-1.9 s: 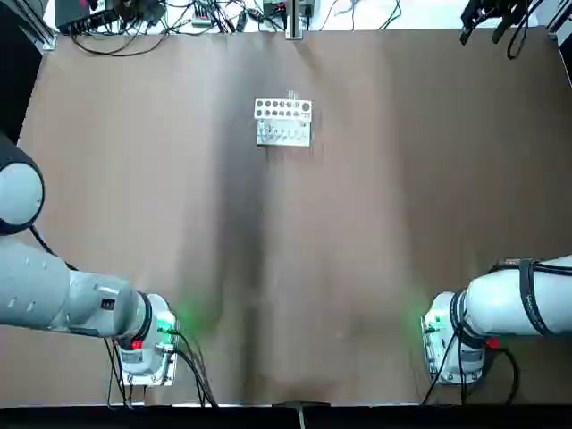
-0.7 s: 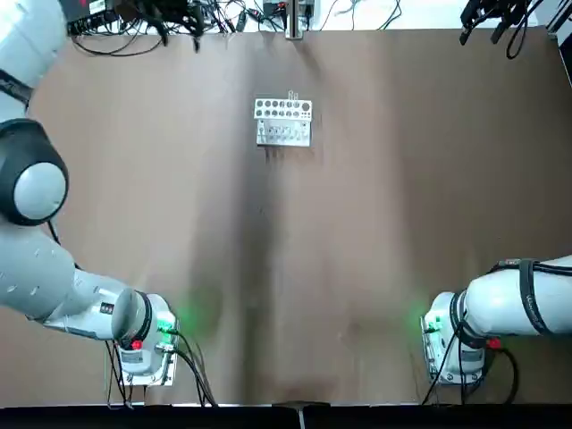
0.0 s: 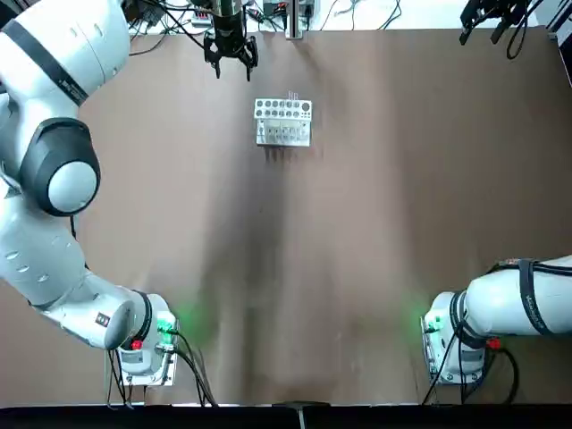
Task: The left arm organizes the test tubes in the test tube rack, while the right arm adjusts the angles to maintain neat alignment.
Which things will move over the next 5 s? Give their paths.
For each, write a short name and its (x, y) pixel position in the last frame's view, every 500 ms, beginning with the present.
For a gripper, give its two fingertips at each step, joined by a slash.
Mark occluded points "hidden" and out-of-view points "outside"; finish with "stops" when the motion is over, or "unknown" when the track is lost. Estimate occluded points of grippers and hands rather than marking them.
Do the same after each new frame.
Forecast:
left gripper: (218, 78)/(248, 80) (244, 91)/(274, 92) (262, 100)/(290, 98) (267, 106)/(292, 105) (271, 113)/(293, 112) (274, 116)/(292, 115) (276, 116)/(291, 115) (276, 115)/(290, 114) (276, 114)/(290, 114) stops

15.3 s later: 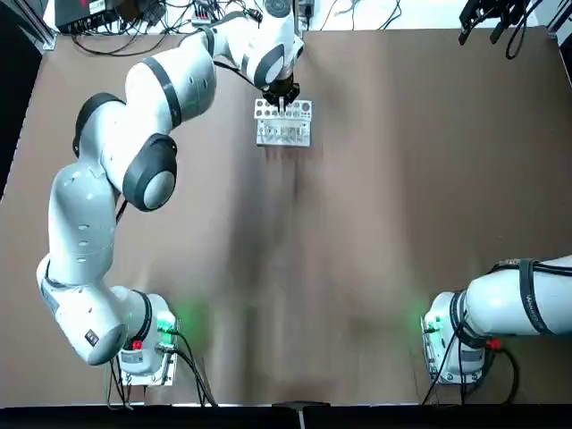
clear test tube: (282, 121) (282, 120) (282, 118) (282, 115) (281, 109) (279, 102) (278, 96) (278, 90) stops
left gripper: (279, 112)/(285, 112) (279, 112)/(285, 112) (279, 109)/(285, 109) (278, 107)/(284, 106) (278, 101)/(284, 101) (276, 95)/(283, 95) (275, 90)/(282, 90) (274, 84)/(281, 83) stops

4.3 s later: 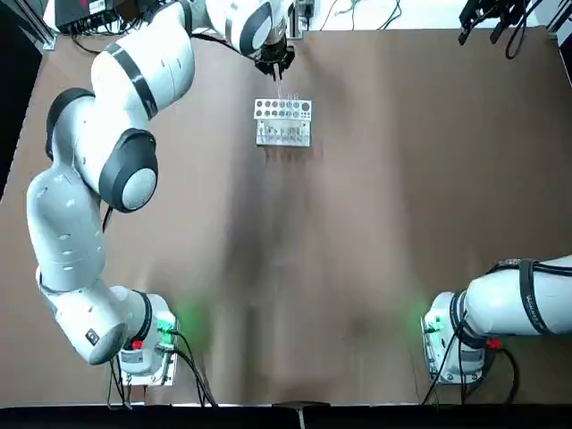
clear test tube: (279, 87) (279, 89) (280, 92) (280, 96) (280, 103) (280, 109) stops
left gripper: (274, 81)/(282, 80) (275, 84)/(282, 82) (275, 86)/(282, 85) (275, 87)/(284, 86) (273, 87)/(287, 84) (271, 87)/(291, 82) (248, 69)/(274, 66) (200, 40)/(232, 41) (133, 31)/(167, 32) (85, 32)/(120, 36) (75, 34)/(111, 38)
right gripper: (461, 44)/(493, 42) (461, 44)/(493, 42) (461, 44)/(493, 42) (461, 44)/(493, 42) (461, 44)/(493, 42) (461, 44)/(493, 42) (456, 46)/(488, 43) (441, 53)/(471, 49) (400, 72)/(425, 64) (356, 85)/(376, 81) (308, 101)/(315, 97)

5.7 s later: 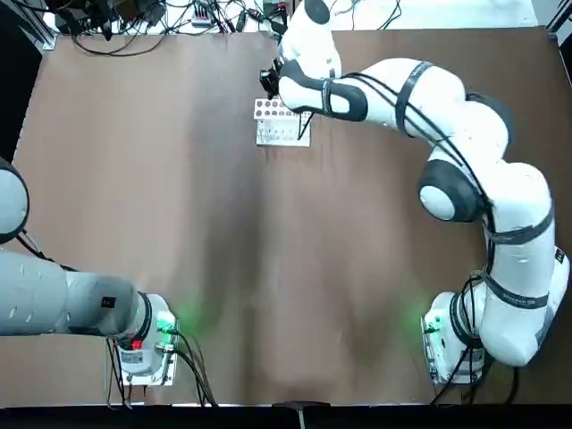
left gripper: (73, 35)/(108, 39) (75, 32)/(110, 36) (77, 29)/(112, 33) (79, 28)/(115, 31) (81, 27)/(116, 29) (82, 26)/(117, 29) stops
right gripper: (269, 99)/(275, 94) (268, 93)/(274, 88) (269, 91)/(275, 87) (272, 92)/(277, 89) (275, 93)/(279, 89) (277, 93)/(281, 90) (279, 94)/(284, 90) (280, 93)/(284, 90) (280, 91)/(285, 87) (288, 76)/(292, 71) (333, 40)/(338, 33)

